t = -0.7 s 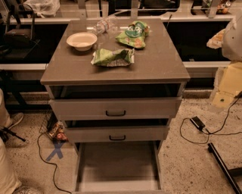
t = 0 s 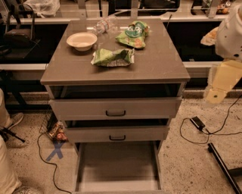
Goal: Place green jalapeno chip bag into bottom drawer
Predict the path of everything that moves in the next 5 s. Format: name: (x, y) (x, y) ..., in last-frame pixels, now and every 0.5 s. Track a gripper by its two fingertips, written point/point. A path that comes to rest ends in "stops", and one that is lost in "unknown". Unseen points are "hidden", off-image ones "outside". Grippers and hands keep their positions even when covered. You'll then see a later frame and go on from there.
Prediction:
green jalapeno chip bag: (113, 58) (113, 58) (113, 58) (113, 58) (113, 58) (113, 58) (114, 56) (121, 56) (138, 60) (149, 63) (154, 70)
robot gripper: (212, 105)/(206, 95) (184, 88)/(179, 79) (155, 72)/(152, 63) (137, 61)/(134, 52) (129, 62)/(128, 53) (119, 64)/(120, 54) (117, 61)/(118, 53) (123, 58)/(124, 54) (140, 61)/(141, 57) (150, 63)/(152, 59) (156, 69)/(157, 66)

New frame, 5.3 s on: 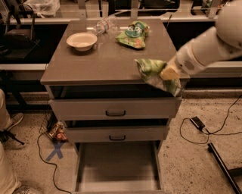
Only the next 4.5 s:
green jalapeno chip bag: (159, 76) (164, 101) (167, 110) (163, 119) (145, 144) (129, 161) (129, 161) (127, 161) (121, 163) (116, 165)
robot gripper: (161, 76)/(162, 72) (167, 102)/(169, 99) (170, 112)/(171, 109) (166, 121)/(168, 118) (147, 145)/(149, 142) (130, 162)/(132, 159) (130, 161)/(131, 159) (127, 161)/(128, 159) (121, 164)/(122, 161) (116, 165)/(117, 163)

